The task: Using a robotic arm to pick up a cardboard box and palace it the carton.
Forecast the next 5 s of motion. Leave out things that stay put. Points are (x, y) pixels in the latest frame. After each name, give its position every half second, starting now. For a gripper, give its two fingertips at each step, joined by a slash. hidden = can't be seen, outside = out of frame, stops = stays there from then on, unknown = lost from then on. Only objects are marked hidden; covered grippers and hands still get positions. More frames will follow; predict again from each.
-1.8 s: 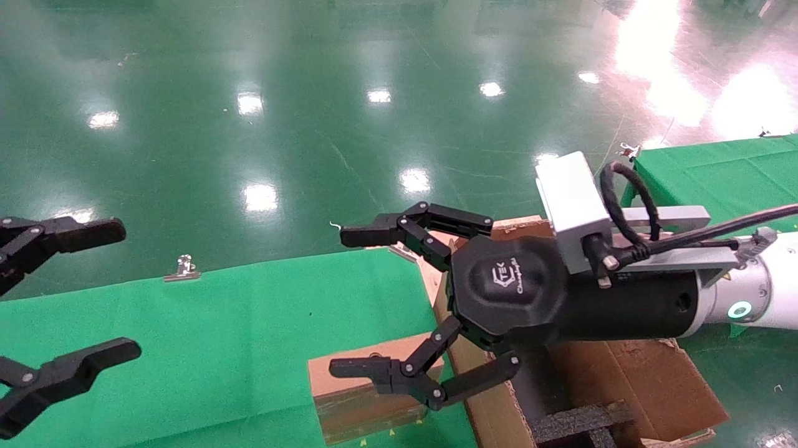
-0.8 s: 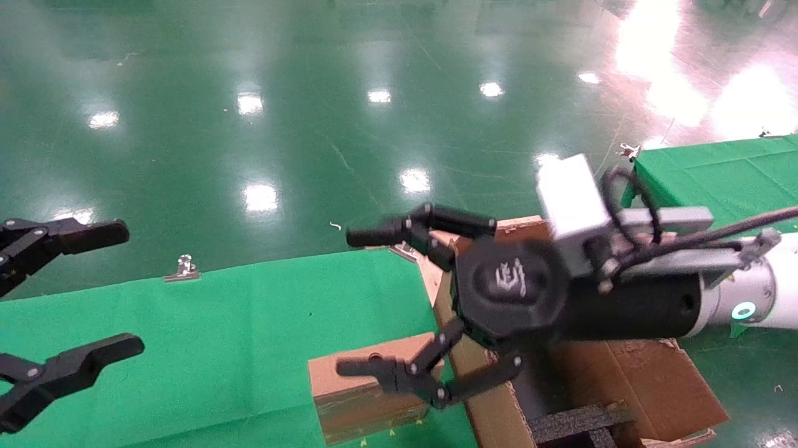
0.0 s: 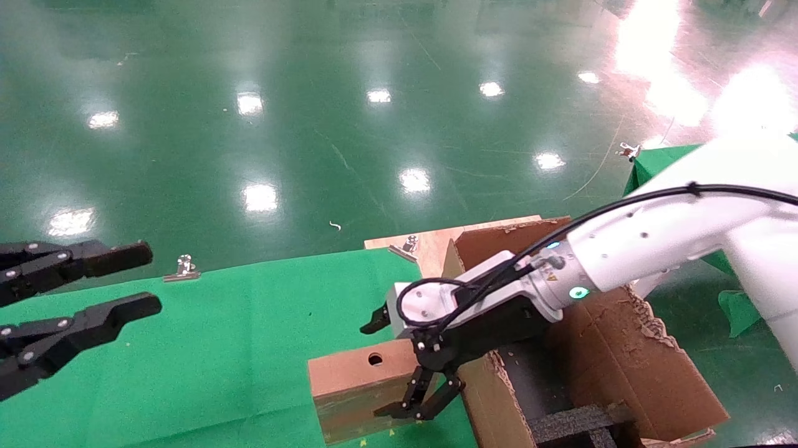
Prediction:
small cardboard box with hole: (375, 387) (375, 387) (376, 389) (377, 392) (394, 362) (435, 284) (475, 207) (557, 231) (611, 278) (610, 278) (618, 283)
robot's left gripper: (53, 324)/(44, 264) (58, 300)/(55, 281) (58, 301)/(54, 281) (53, 323)/(44, 264) (39, 349)/(25, 251) (31, 360)/(17, 247) stops
robot's right gripper: (377, 405)/(365, 339) (402, 400)/(383, 343) (407, 399)/(386, 345) (401, 397)/(384, 350) (394, 381)/(385, 356) (408, 261)/(405, 246) (465, 160)/(465, 145) (578, 202)/(580, 190) (625, 260)/(627, 248) (632, 248)/(637, 239) (643, 258)/(653, 254)

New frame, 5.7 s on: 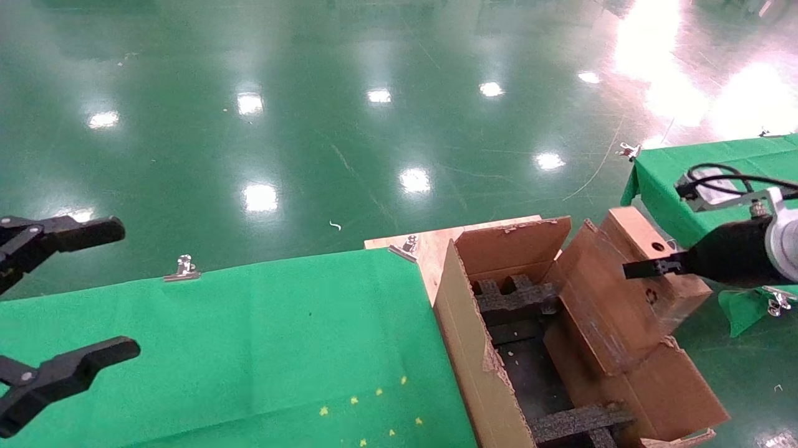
small cardboard box with hole: (631, 290) (624, 304) (610, 317) (600, 330) (592, 345) (585, 350) (578, 356) (572, 361) stops
robot's right gripper: (643, 263)/(654, 261) (639, 278)/(649, 276) (622, 293)/(632, 291) (605, 308)/(614, 306) (590, 331)/(599, 328) (587, 341)/(596, 339) (586, 340)/(596, 337) (580, 318)/(601, 312) (525, 217)/(561, 206) (463, 173)/(502, 171) (442, 178)/(479, 176)

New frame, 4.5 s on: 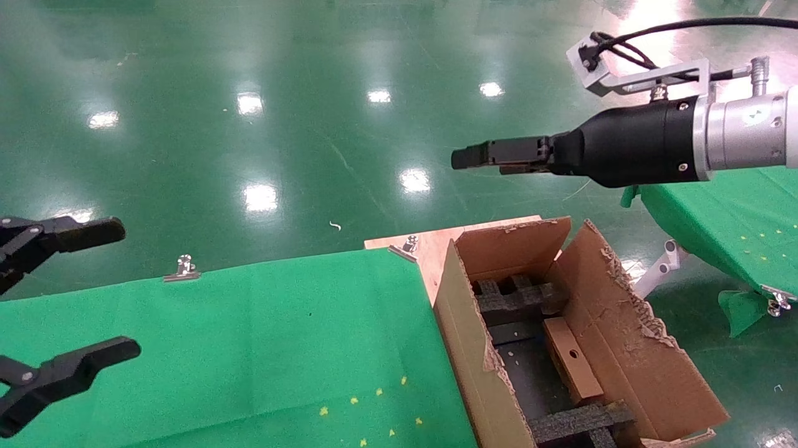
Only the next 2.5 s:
robot's right gripper: (463, 173)/(502, 171) (442, 178)/(479, 176) (399, 221)/(430, 200) (364, 268)/(387, 223) (341, 319)/(353, 242) (335, 363)/(338, 256)

